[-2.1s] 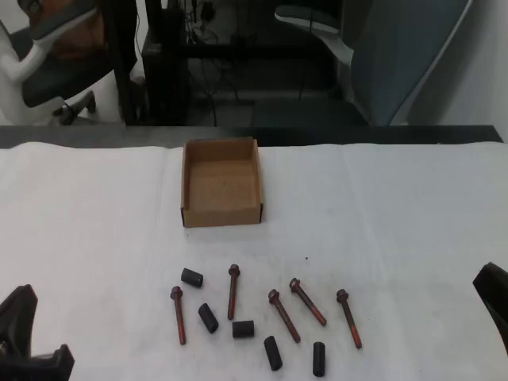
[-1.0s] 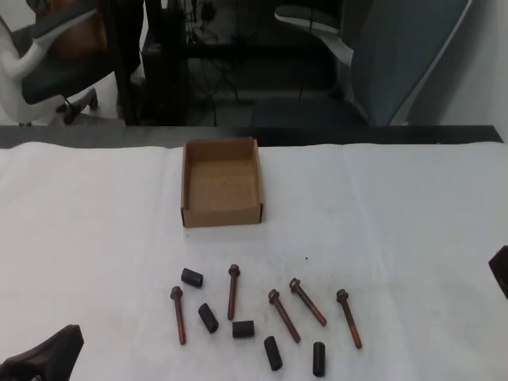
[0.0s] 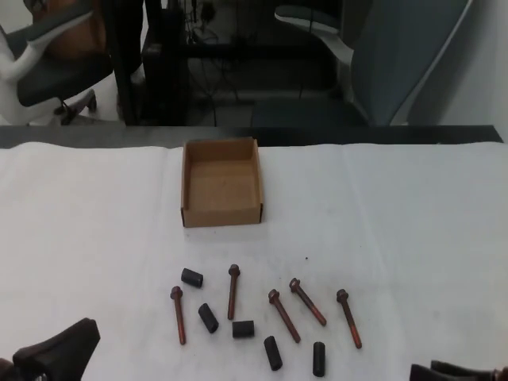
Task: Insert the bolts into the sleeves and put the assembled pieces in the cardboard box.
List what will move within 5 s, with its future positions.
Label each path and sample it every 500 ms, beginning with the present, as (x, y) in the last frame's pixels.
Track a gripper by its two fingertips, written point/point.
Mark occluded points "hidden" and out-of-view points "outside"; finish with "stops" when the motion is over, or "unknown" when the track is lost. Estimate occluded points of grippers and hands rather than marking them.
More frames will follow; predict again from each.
rusty bolt: (179, 315) (179, 315) (179, 315) (179, 315) (179, 315) (173, 313) (175, 320) (181, 315) (187, 310) stops
black sleeve: (319, 359) (319, 359) (320, 360) (326, 365) (328, 366) (327, 366) (325, 364) hidden hidden hidden hidden
black sleeve: (208, 317) (208, 317) (208, 317) (208, 317) (208, 317) (208, 317) (208, 317) (208, 317) (208, 317) (204, 320) (199, 328)
left gripper: (89, 320)/(97, 331) (83, 322)/(108, 326) (89, 320)/(127, 319) (144, 301)/(172, 305) (161, 311)/(187, 310) (156, 292)/(175, 292) (165, 294)/(183, 294) (172, 300)/(189, 304) (179, 306)/(194, 315) (182, 301)/(197, 307) (182, 298)/(197, 304)
right gripper: (412, 368)/(433, 364) (353, 355)/(380, 349) (308, 347)/(337, 340) (316, 357)/(337, 356) (318, 360)/(337, 360) (317, 360)/(336, 360) (316, 360)/(334, 358) (308, 334)/(323, 323) (301, 307)/(313, 288) stops

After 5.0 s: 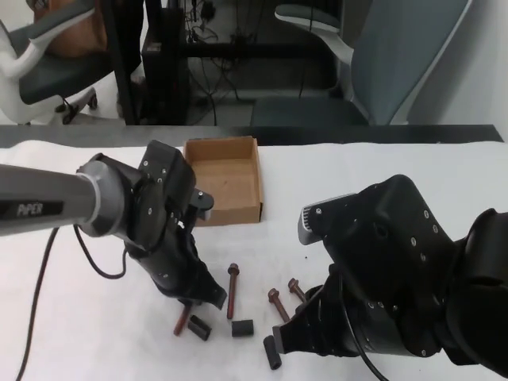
rusty bolt: (189, 309) (198, 230) (175, 288) (196, 335) (213, 333) (230, 275) (247, 217) (251, 185) (235, 192) (225, 196) (225, 196)
black sleeve: hidden (270, 349) (247, 364) (222, 373) (218, 375) hidden hidden hidden hidden (232, 206) (232, 206)
black sleeve: (199, 328) (213, 334) stops
left gripper: (182, 298)/(197, 304) (189, 195)/(202, 211) (157, 250)/(173, 274) (183, 295)/(196, 326) (194, 320)/(204, 352) (190, 329)/(198, 356) (186, 337)/(192, 359) (184, 344)/(189, 362) (184, 347)/(189, 365) (186, 353)/(197, 367) (192, 362)/(215, 367)
right gripper: (300, 310)/(312, 291) (263, 360)/(280, 341) (238, 376)/(246, 357) (215, 379)/(221, 362) (217, 355)/(224, 333) (228, 290)/(236, 270) (239, 225)/(249, 207) (241, 178)/(253, 165) (229, 157)/(245, 155) (241, 189)/(260, 186) (286, 299)/(309, 281)

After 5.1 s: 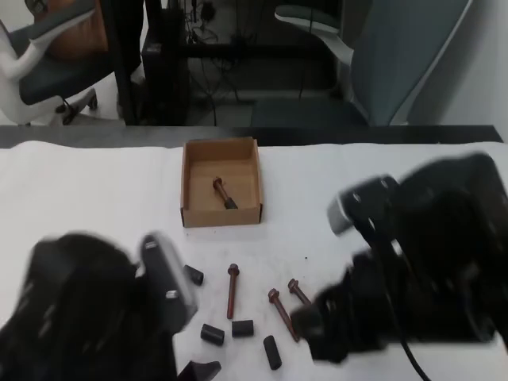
rusty bolt: hidden (349, 318) (349, 318) (349, 318) (349, 318) (348, 318) (342, 313) (333, 311) (325, 310) (315, 299) (294, 280)
black sleeve: (213, 334) hidden hidden hidden (233, 240) (214, 222) (202, 247) (204, 271) (205, 272) (207, 287) (212, 313)
left gripper: (193, 364)/(218, 367) (190, 325)/(190, 361) (203, 323)/(202, 352) (216, 321)/(213, 344) (229, 268)/(229, 286) (218, 213)/(221, 234) (205, 238)/(210, 260) (207, 263)/(211, 284) (208, 263)/(213, 284) (210, 278)/(215, 299) (214, 304)/(220, 324)
right gripper: (295, 321)/(319, 300) (348, 379)/(375, 362) (375, 379)/(398, 371) (403, 379)/(421, 379) (354, 336)/(377, 341) (337, 306)/(359, 315) (333, 300)/(354, 304) (328, 297)/(347, 301) (319, 303)/(337, 306) (307, 295)/(324, 292) (285, 273)/(301, 264)

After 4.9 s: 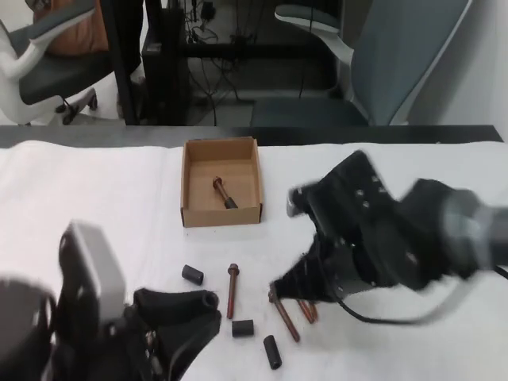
rusty bolt: (306, 287) (247, 256) (237, 261) (238, 255) (236, 250) (233, 251) (231, 250) (223, 245) (202, 230) (206, 165) (215, 154)
black sleeve: (210, 306) (224, 342) (231, 299) (235, 298) (239, 305) (237, 303) (231, 289) (222, 262) (201, 221) (206, 154) (218, 144)
left gripper: (212, 297)/(217, 317) (225, 331)/(233, 351) (231, 289)/(242, 310) (235, 287)/(245, 307) (237, 294)/(248, 313) (234, 293)/(245, 312) (228, 278)/(241, 299) (217, 254)/(232, 272) (194, 214)/(210, 224) (201, 147)/(213, 156) (202, 128)/(218, 128)
right gripper: (297, 279)/(313, 271) (237, 249)/(252, 232) (225, 252)/(243, 235) (225, 246)/(241, 229) (224, 238)/(241, 221) (220, 240)/(237, 222) (220, 240)/(239, 224) (222, 253)/(245, 234) (233, 315)/(266, 286) (256, 348)/(278, 321) (264, 357)/(283, 342)

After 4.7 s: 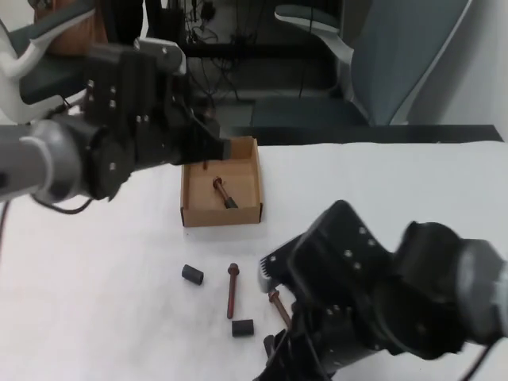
rusty bolt: (207, 139) (221, 164) (232, 183) (232, 183) (232, 183) (232, 183) (232, 183) (232, 183) hidden hidden hidden
rusty bolt: (233, 291) (233, 291) (233, 291) (233, 291) (233, 291) (233, 291) (233, 291) (236, 295) (258, 241) (289, 147) (297, 143)
black sleeve: (208, 127) (224, 155) (237, 177) (237, 177) (237, 177) (237, 177) (237, 177) (237, 177) hidden hidden hidden
black sleeve: (273, 352) hidden hidden (259, 338) (269, 335) (289, 282) (317, 195) (334, 174) (330, 196) (317, 234) (305, 257)
black sleeve: (243, 329) (243, 329) (242, 327) (241, 321) (241, 321) (241, 321) (241, 321) (243, 324) (250, 332) (261, 344) (266, 348)
left gripper: (203, 121)/(214, 129) (201, 133)/(220, 128) (198, 137)/(224, 120) (195, 137)/(223, 128) (199, 200)/(227, 204) (203, 248)/(234, 255) (209, 268)/(237, 274) (225, 281)/(244, 286) (246, 207)/(269, 219) (269, 83)/(307, 108) (277, 74)/(314, 103)
right gripper: (266, 361)/(283, 335) (262, 355)/(282, 347) (258, 349)/(279, 352) (256, 347)/(271, 335) (265, 345)/(280, 333) (285, 294)/(302, 275) (312, 211)/(331, 191) (327, 192)/(346, 175) (321, 221)/(342, 198) (305, 268)/(329, 237) (294, 289)/(317, 258)

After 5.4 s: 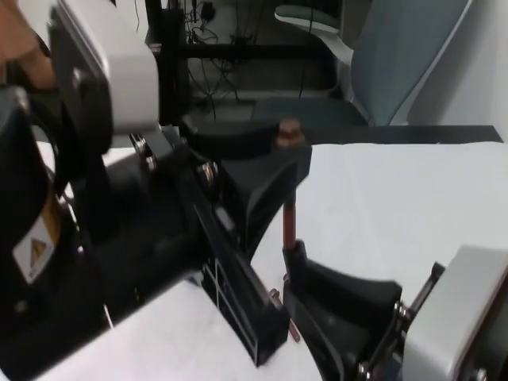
rusty bolt: (290, 187) (284, 210) (287, 208) (288, 207) (287, 215) (301, 242) (286, 221) (248, 160) (232, 151) (230, 178) (228, 206)
black sleeve: (297, 268) (300, 283) (301, 284) (300, 287) (295, 284) (301, 260) (284, 212) (247, 156) hidden hidden hidden
left gripper: (276, 129)/(304, 156) (274, 155)/(299, 183) (274, 152)/(301, 178) (273, 148)/(300, 172) (273, 157)/(300, 179) (276, 198)/(319, 247) (204, 225)/(245, 278) (83, 228)/(104, 256) (65, 241)/(81, 257) (114, 261)/(137, 273) (163, 282)/(192, 289)
right gripper: (288, 291)/(308, 265) (289, 308)/(311, 281) (290, 309)/(313, 283) (289, 312)/(311, 285) (284, 309)/(306, 282) (290, 281)/(312, 255) (276, 228)/(294, 205) (243, 166)/(257, 148) (239, 132)/(253, 115) (256, 117)/(271, 97) (272, 102)/(289, 79)

